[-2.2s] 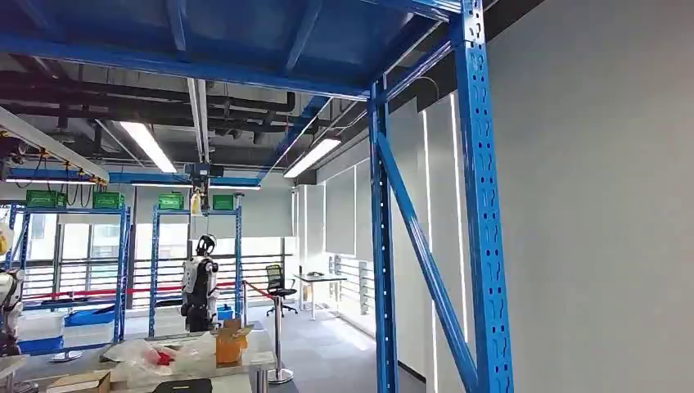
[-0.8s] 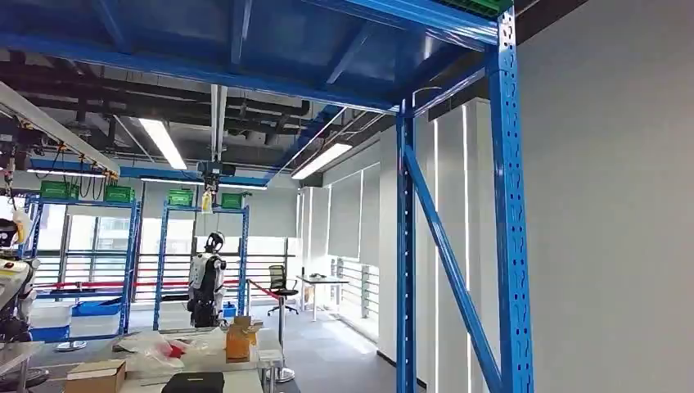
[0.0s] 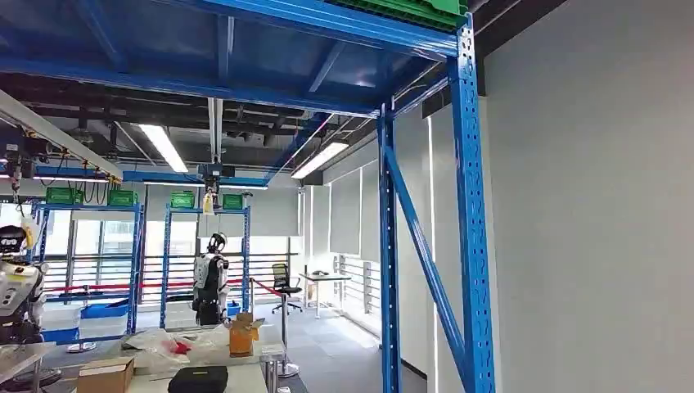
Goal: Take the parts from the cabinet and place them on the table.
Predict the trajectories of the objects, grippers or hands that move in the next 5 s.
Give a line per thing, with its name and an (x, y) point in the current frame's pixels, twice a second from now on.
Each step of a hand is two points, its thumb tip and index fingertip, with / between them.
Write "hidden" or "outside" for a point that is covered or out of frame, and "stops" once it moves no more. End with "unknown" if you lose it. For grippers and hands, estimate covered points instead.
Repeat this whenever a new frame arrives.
black metal spreader bar: hidden hidden hidden hidden hidden hidden hidden (418, 4) (374, 16) (328, 46) (331, 79)

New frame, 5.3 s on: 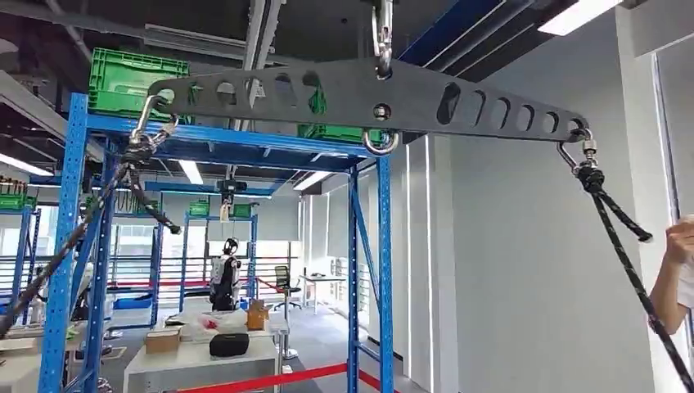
black metal spreader bar: (374, 100) (359, 97) (344, 93) (337, 83) (370, 78) (370, 86) (393, 78) (510, 30) hidden hidden hidden
human hand: (685, 220)/(692, 225) (661, 217)/(671, 221) (635, 215)/(647, 217) (607, 214)/(619, 215) (598, 214)/(609, 216) (579, 219)/(589, 219) (570, 217)/(580, 217) (575, 214)/(586, 214) (586, 217)/(595, 217) (571, 211)/(582, 213) (668, 218)/(674, 221)

